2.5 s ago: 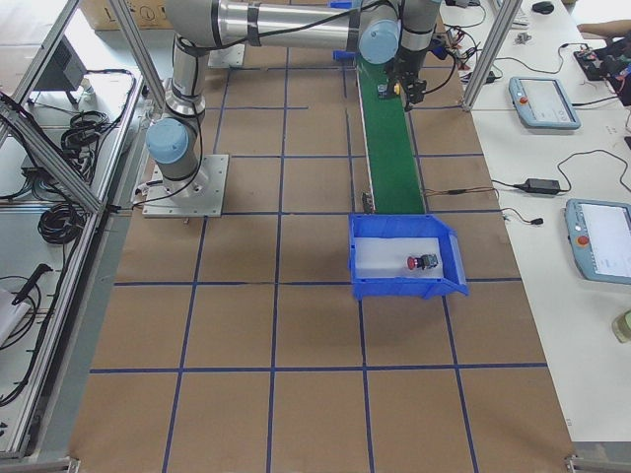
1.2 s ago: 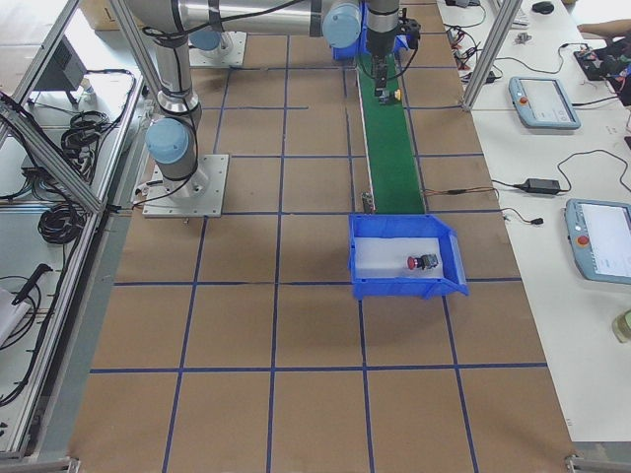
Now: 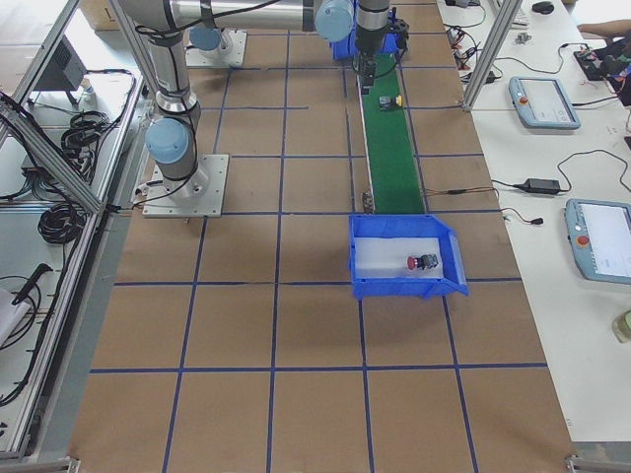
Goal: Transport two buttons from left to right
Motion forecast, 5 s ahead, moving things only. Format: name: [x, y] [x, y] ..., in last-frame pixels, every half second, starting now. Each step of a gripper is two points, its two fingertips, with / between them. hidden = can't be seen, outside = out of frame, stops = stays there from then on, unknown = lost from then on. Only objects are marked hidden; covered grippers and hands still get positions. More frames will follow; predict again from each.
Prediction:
yellow-capped push button: [390, 102] [391, 105] [391, 107] [392, 110] [392, 112] [392, 114] [392, 117] [393, 119] [393, 121] [394, 124] [394, 127]
robot's right gripper: [361, 75]/[364, 94] [363, 76]/[366, 94] [366, 81]/[369, 100] [369, 83]/[373, 102] [369, 86]/[373, 104] [372, 88]/[376, 107] [381, 96]/[385, 114] [383, 103]/[388, 121] [388, 107]/[392, 125] [392, 108]/[397, 126] [395, 114]/[400, 132]

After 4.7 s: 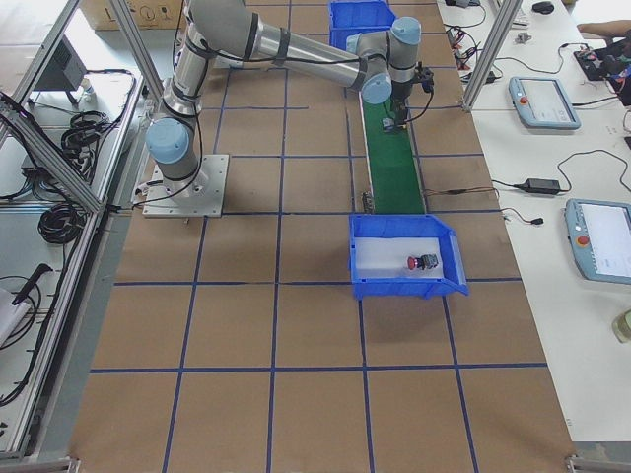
yellow-capped push button: [394, 125] [394, 127] [394, 130] [394, 134] [395, 139] [401, 152] [406, 165] [401, 194] [395, 224] [397, 242] [401, 255]
robot's right gripper: [393, 111]/[398, 128] [396, 115]/[401, 133] [396, 119]/[400, 136] [396, 125]/[399, 136] [395, 133]/[397, 141] [401, 137]/[403, 145] [409, 158]/[410, 168] [401, 201]/[403, 212] [397, 221]/[400, 233] [399, 239]/[401, 252] [404, 249]/[406, 261]

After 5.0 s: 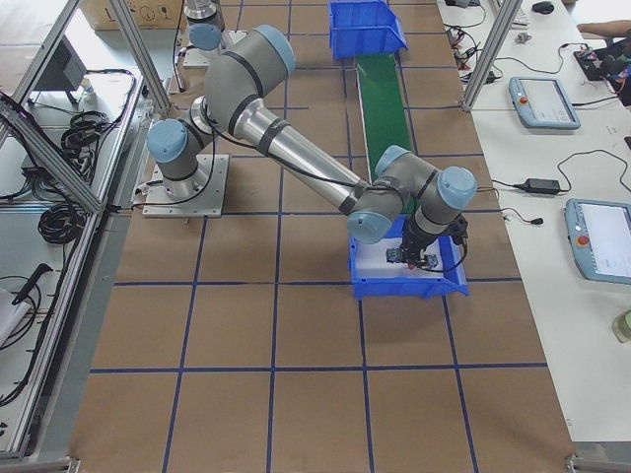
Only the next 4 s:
robot's right gripper: [403, 249]/[406, 261] [405, 243]/[408, 255] [406, 231]/[412, 259] [412, 213]/[421, 240] [419, 141]/[434, 163] [392, 81]/[411, 97] [372, 59]/[386, 76] [372, 69]/[378, 88] [372, 77]/[377, 95]

